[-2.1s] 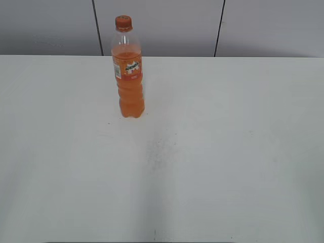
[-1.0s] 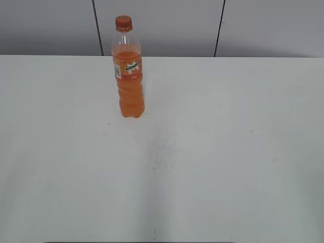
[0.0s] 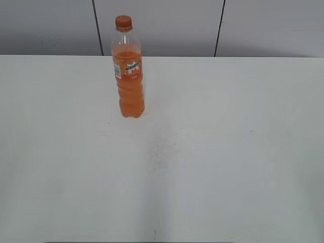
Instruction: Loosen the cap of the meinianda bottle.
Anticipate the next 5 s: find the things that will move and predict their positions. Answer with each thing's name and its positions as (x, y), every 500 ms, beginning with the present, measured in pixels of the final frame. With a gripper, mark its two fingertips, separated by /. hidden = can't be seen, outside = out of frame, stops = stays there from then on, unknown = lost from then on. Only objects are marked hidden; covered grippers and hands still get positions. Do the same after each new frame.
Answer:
orange Mirinda soda bottle: (129, 69) (129, 69) (129, 69) (129, 69) (129, 69) (129, 69) (129, 69) (129, 69) (130, 70) (131, 71) (156, 64)
robot's left gripper: outside outside outside (16, 44)/(44, 56) (58, 59)/(78, 74) (96, 73)/(103, 90) (118, 70)/(124, 84) (143, 77)/(147, 90) (144, 82)/(147, 91) (145, 85)/(147, 94) (168, 77)/(171, 87)

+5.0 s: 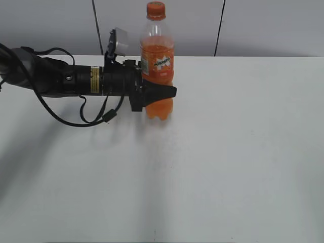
orange Mirinda soda bottle: (158, 64) (185, 99) (181, 110) stops
robot's left gripper: (171, 79)/(175, 89) (199, 115)/(202, 129) (194, 122)/(198, 136) (195, 126)/(198, 141) stops
robot's right gripper: outside outside outside outside outside outside outside outside outside (320, 38)/outside (239, 32)/(269, 43)

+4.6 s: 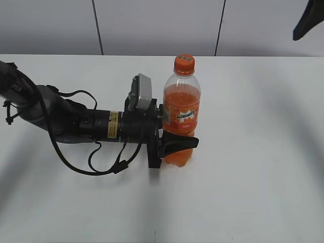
robot's right gripper: (300, 38)/outside (214, 22)/(244, 34) (179, 37)/(210, 47) (167, 64)/(199, 71) (170, 54)/(202, 61) (170, 54)/(198, 61) (168, 60)/(194, 66) (173, 62)/(192, 66) (174, 62)/(192, 66) (174, 63)/(195, 66) (176, 64)/(196, 66)

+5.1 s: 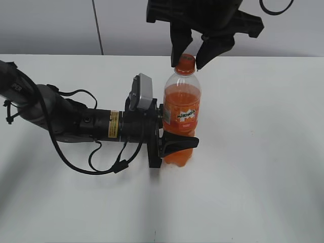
robot's right gripper: (176, 64)/(196, 66) (177, 65)/(194, 66) (177, 67)/(193, 64) (177, 70)/(186, 62) (174, 74)/(177, 62) (177, 75)/(173, 62) (180, 75)/(170, 62) (181, 74)/(169, 62) (182, 74)/(171, 61) (182, 74)/(171, 60) (180, 77)/(169, 59)

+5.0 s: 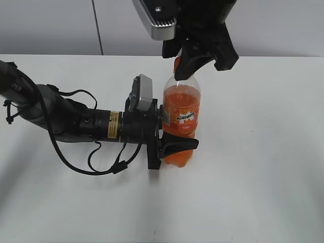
robot's right gripper: (180, 77)/(169, 59) (163, 66)/(159, 46) (150, 45)/(168, 39) (168, 28)/(193, 31) (176, 50)/(200, 53) (173, 63)/(196, 66) (171, 65)/(195, 68) (174, 66)/(192, 68) (177, 66)/(193, 66) (176, 72)/(186, 63) (177, 75)/(178, 63)

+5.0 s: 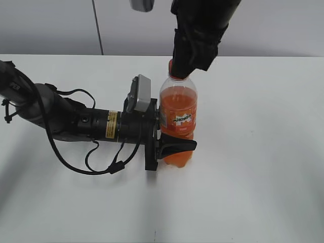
robot's right gripper: (177, 75)/(178, 63) (181, 76)/(173, 63) (184, 75)/(171, 63) (183, 75)/(171, 63) (184, 76)/(172, 62) (179, 78)/(166, 59) (145, 50)/(147, 32) (158, 37)/(178, 32) (174, 23)/(199, 26) (178, 47)/(202, 50) (170, 64)/(193, 66)

